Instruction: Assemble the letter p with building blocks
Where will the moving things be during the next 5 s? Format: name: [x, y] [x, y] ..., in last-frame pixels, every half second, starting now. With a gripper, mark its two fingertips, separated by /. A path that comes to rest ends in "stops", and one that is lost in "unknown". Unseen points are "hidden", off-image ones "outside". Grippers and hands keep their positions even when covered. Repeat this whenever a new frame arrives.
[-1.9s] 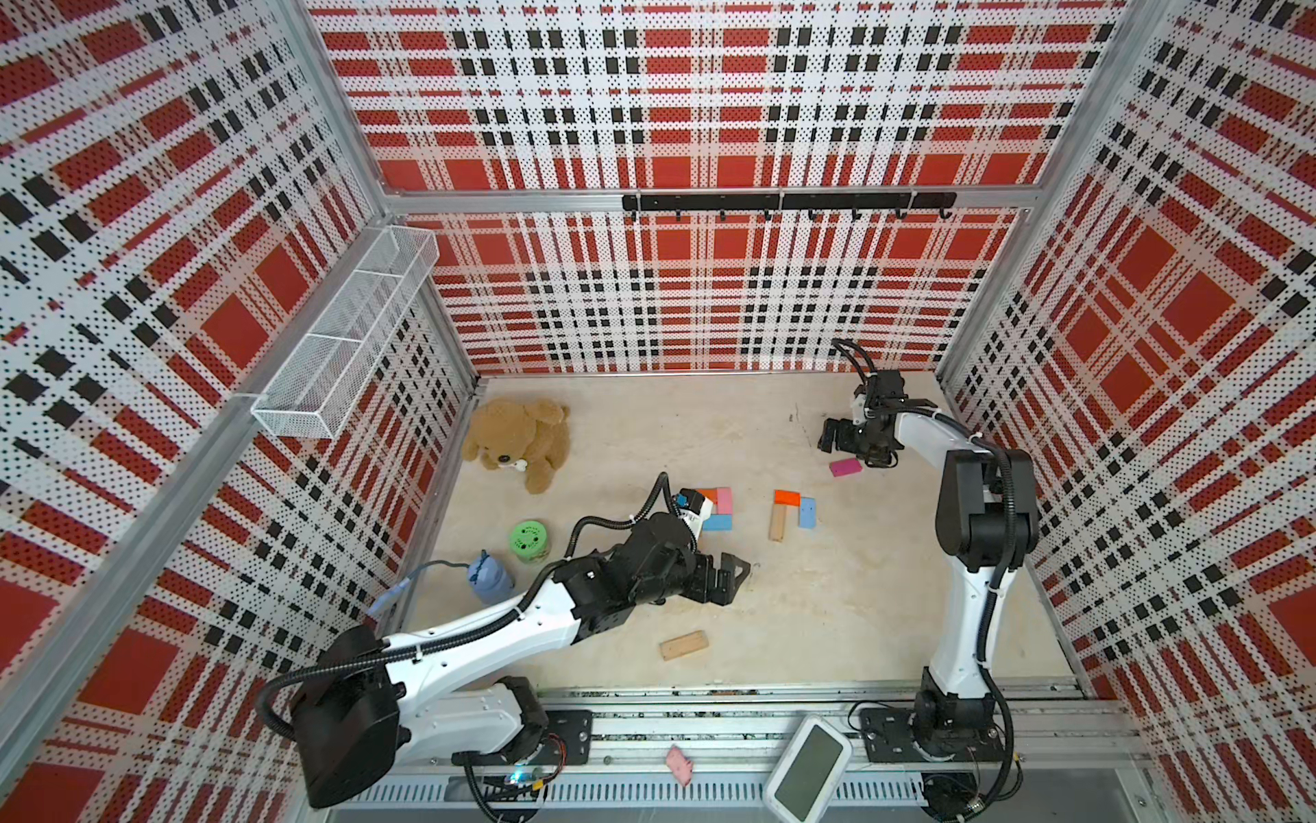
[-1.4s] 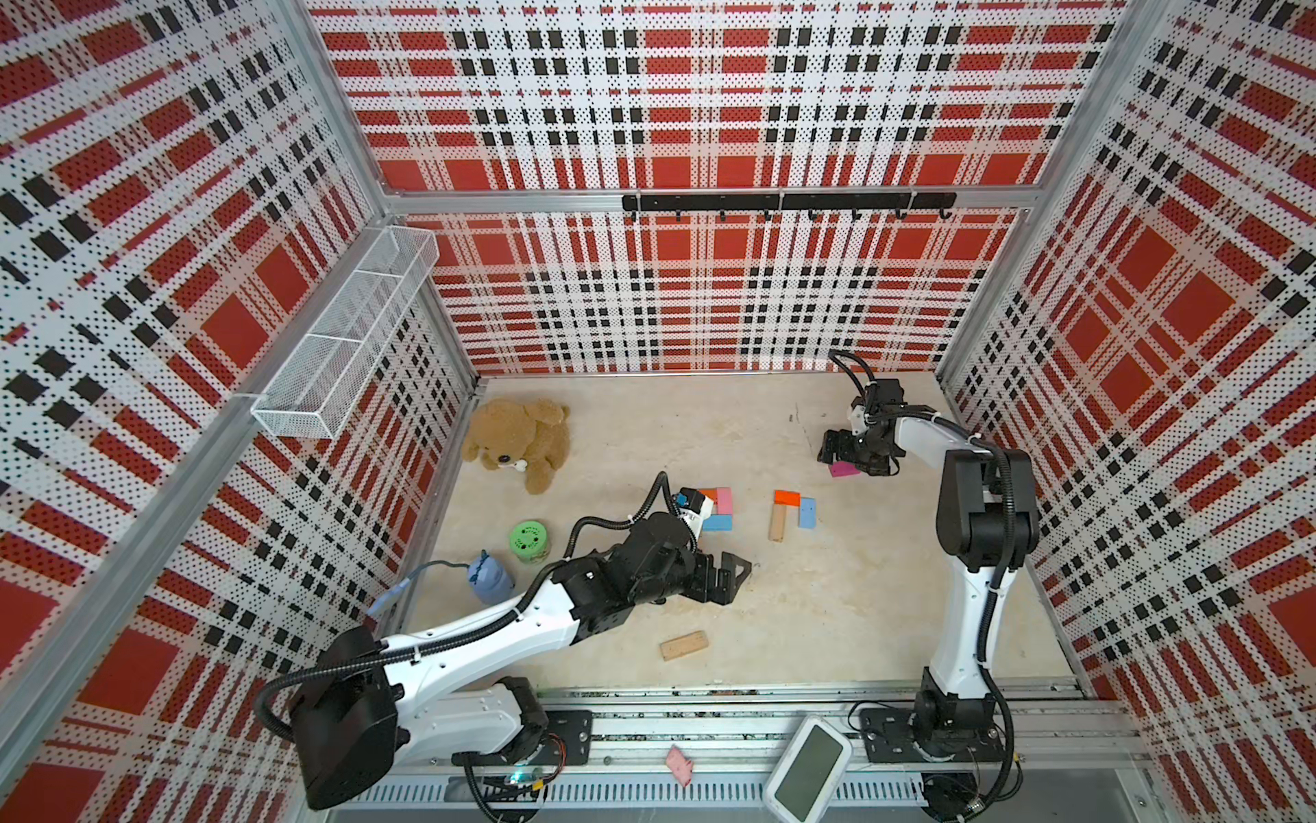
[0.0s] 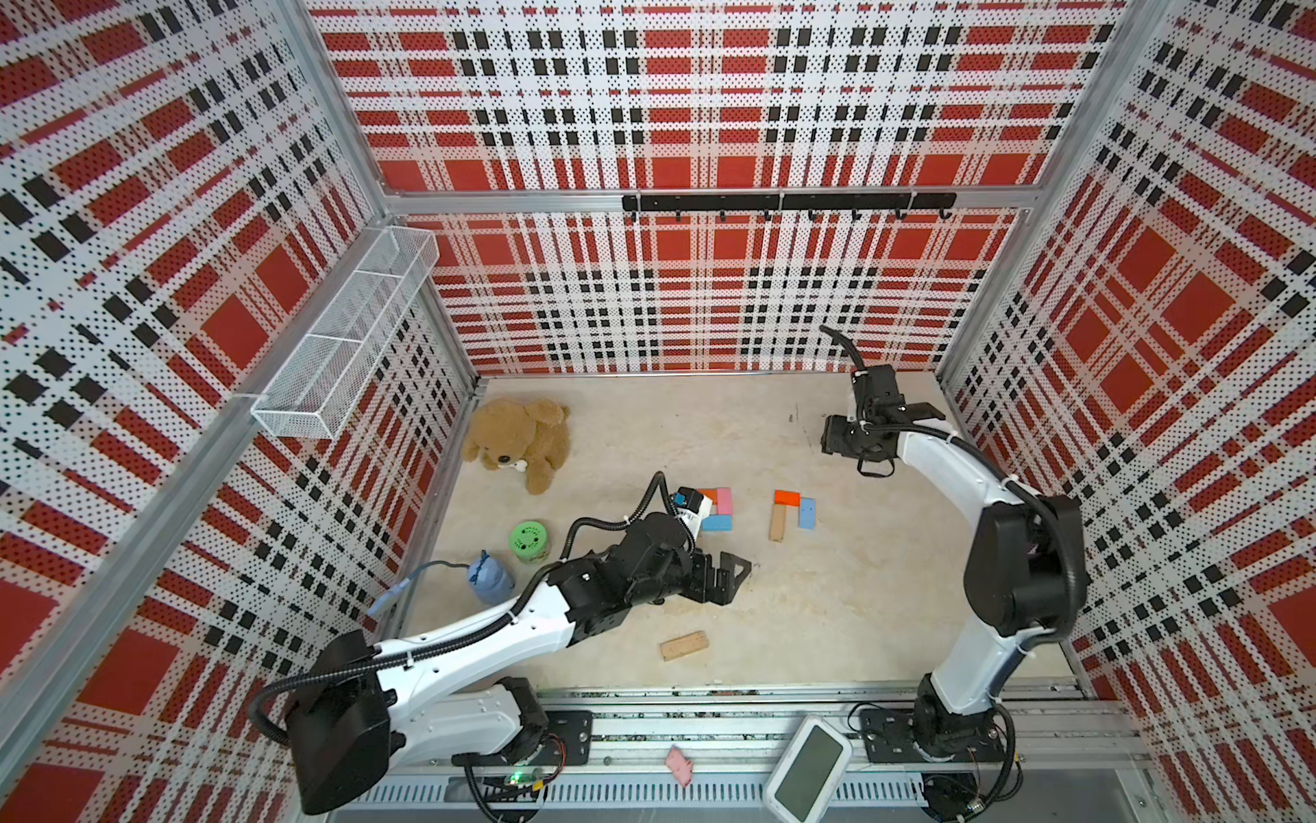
robot's left gripper: [703, 553]/[750, 567] [700, 551]/[747, 567] [701, 558]/[749, 574] [706, 564]/[755, 582] [707, 563]/[755, 582] [707, 563]/[756, 581] [720, 566]/[764, 582] [811, 566]/[817, 568] [804, 568]/[806, 569] [795, 560]/[797, 560] [800, 557]/[802, 557]
robot's right gripper: [825, 440]/[854, 446] [827, 495]/[858, 502] [813, 539]/[844, 545] [794, 548]/[824, 553] [792, 542]/[822, 547] [789, 538]/[823, 544] [792, 521]/[827, 528] [828, 529]/[833, 530] [831, 537]/[835, 538] stops

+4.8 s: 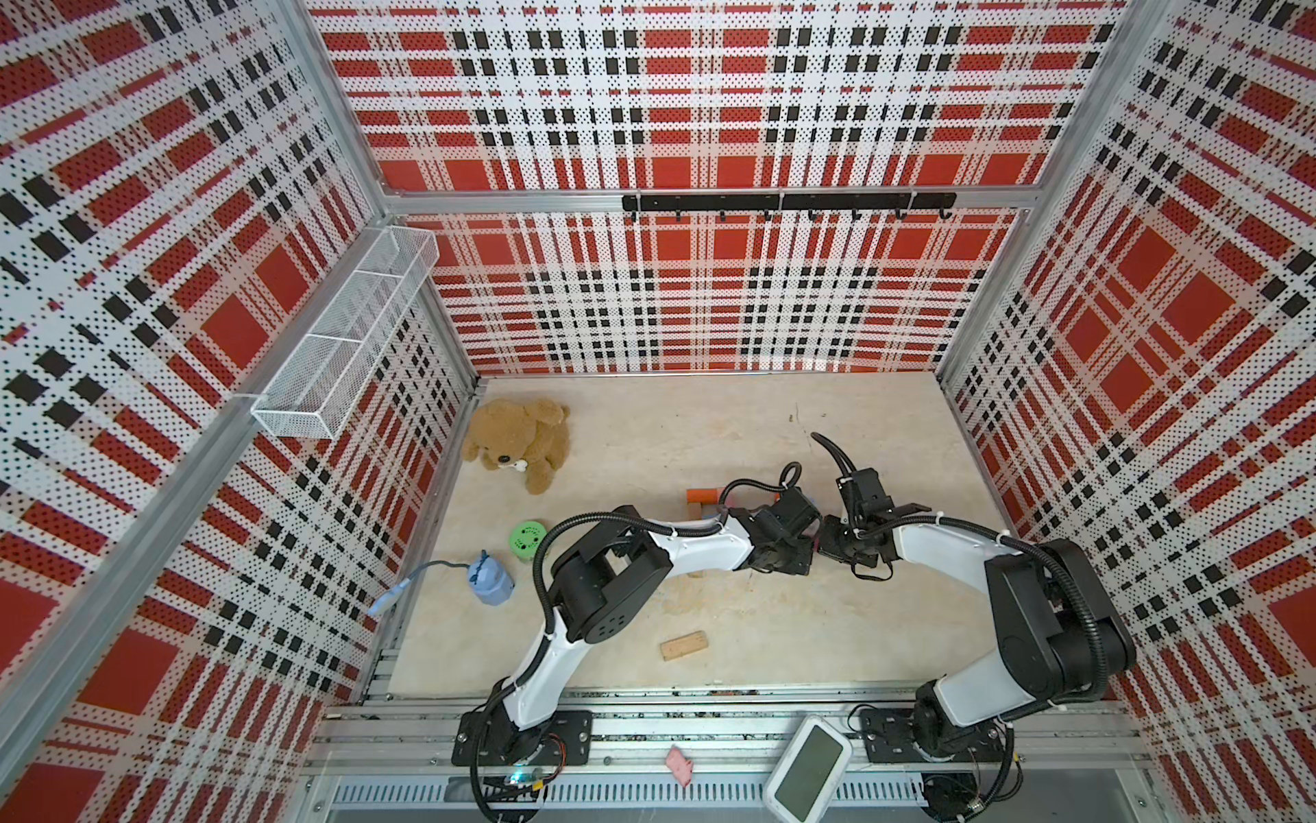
robot's left gripper: [799, 559]/[801, 559] [800, 556]/[802, 556] [797, 552]/[799, 552] [797, 551]/[799, 551] [795, 549]/[798, 549] [797, 548]/[799, 548] [797, 546]/[800, 547] [797, 545]/[800, 546] [797, 544]/[802, 545] [797, 545]/[801, 546] [707, 558]/[742, 565]
robot's right gripper: [828, 547]/[830, 548] [822, 543]/[825, 544] [818, 540]/[821, 541] [816, 538]/[819, 539] [815, 538]/[819, 539] [815, 538]/[819, 539] [815, 536]/[819, 537] [815, 536]/[820, 537] [816, 536]/[820, 537] [817, 532]/[823, 535] [802, 518]/[829, 527]

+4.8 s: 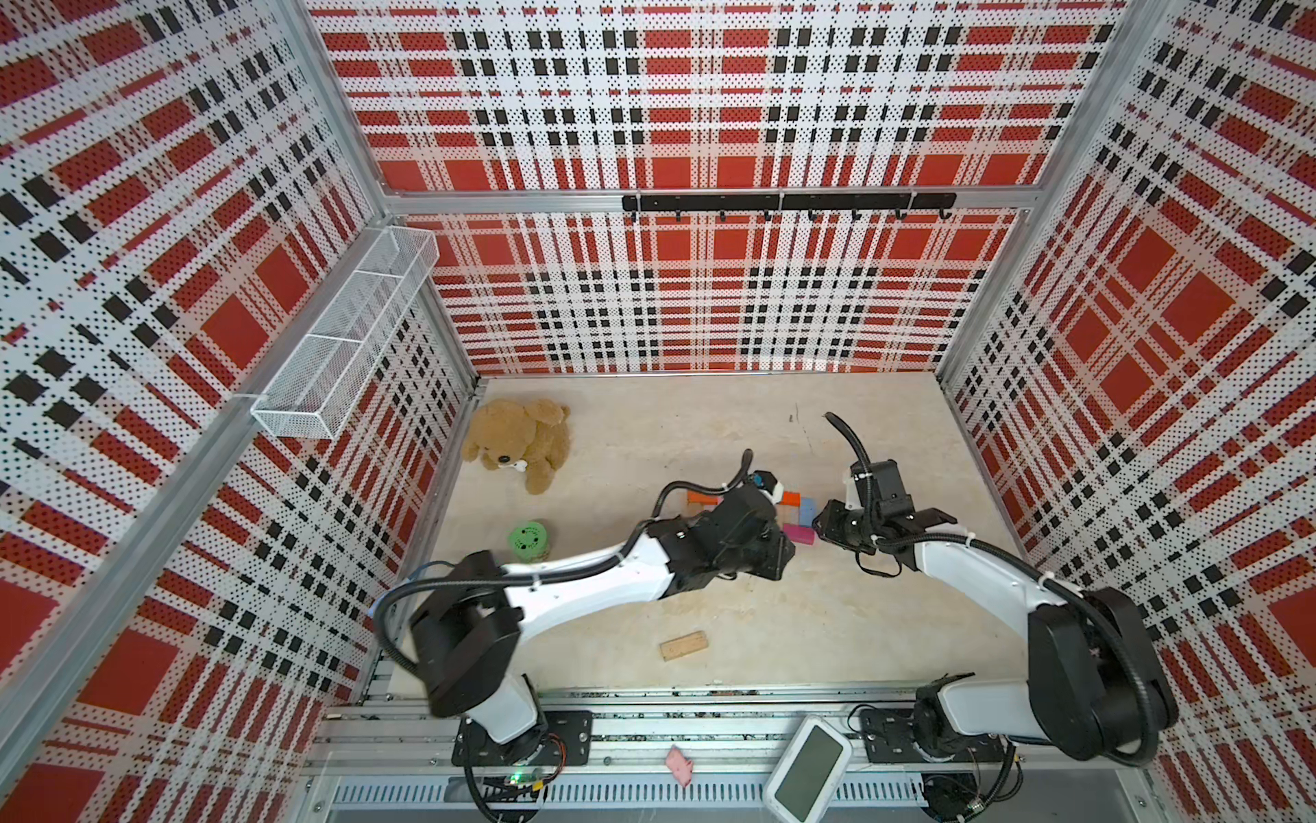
plain wooden block: [683, 644] [683, 644] [683, 644] [683, 644] hidden hidden hidden [765, 636] hidden hidden hidden
robot's left gripper: [777, 546]/[793, 550] [636, 578]/[681, 579] [640, 632]/[690, 643] [646, 650]/[697, 667] [678, 651]/[729, 668] [719, 626]/[771, 648] [729, 650]/[780, 672] [754, 614]/[807, 632] [741, 621]/[775, 639] [749, 623]/[763, 631] [761, 584]/[776, 589]
robot's right gripper: [811, 523]/[825, 529] [786, 520]/[824, 529] [780, 527]/[822, 534] [782, 528]/[825, 534] [782, 527]/[826, 534] [783, 528]/[827, 534] [783, 528]/[827, 534] [783, 528]/[827, 534] [798, 525]/[845, 532] [809, 539]/[856, 545] [820, 540]/[869, 546]

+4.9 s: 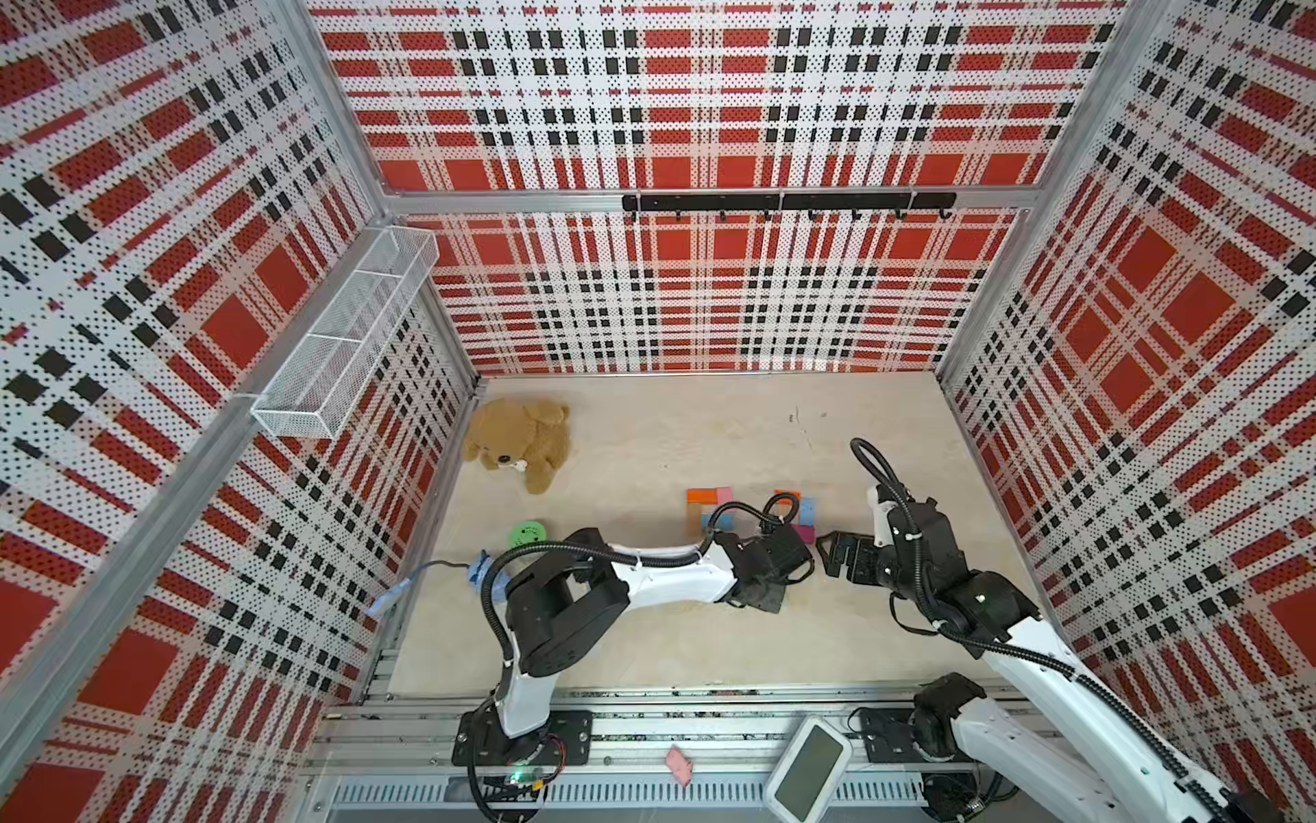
robot's left gripper: [754, 587]/[768, 592] [767, 580]/[781, 584] [763, 568]/[778, 572] [763, 563]/[778, 566] [763, 562]/[777, 564] [761, 560]/[779, 563] [749, 568]/[783, 575] [724, 563]/[749, 566] stops
robot's right gripper: [818, 541]/[867, 547] [821, 538]/[871, 545] [822, 538]/[872, 544] [821, 538]/[870, 543] [821, 538]/[870, 543] [821, 538]/[869, 543] [819, 538]/[868, 543] [816, 554]/[820, 554] [801, 560]/[806, 561] [787, 562]/[793, 563] [779, 558]/[786, 559]

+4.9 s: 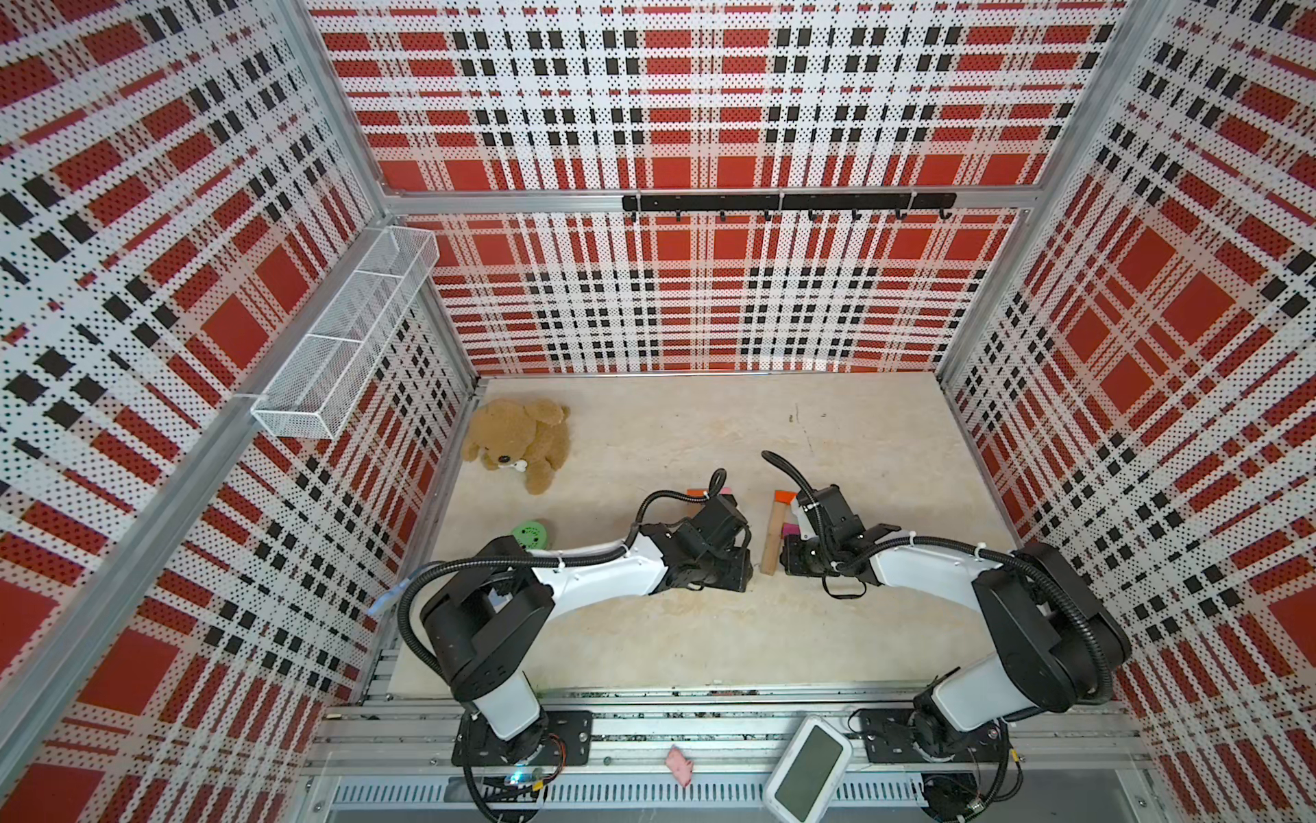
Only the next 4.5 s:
robot's left gripper: [727, 570]/[752, 573] [727, 569]/[752, 573] [721, 561]/[748, 565] [640, 522]/[692, 530] [515, 526]/[574, 510] [502, 512]/[558, 495] [521, 495]/[574, 488] [516, 483]/[568, 475] stops
robot's right gripper: [780, 559]/[787, 560] [778, 557]/[785, 558] [781, 548]/[788, 548] [789, 491]/[829, 494] [840, 475]/[894, 487] [878, 486]/[935, 498] [877, 489]/[931, 497] [870, 479]/[921, 485] stops

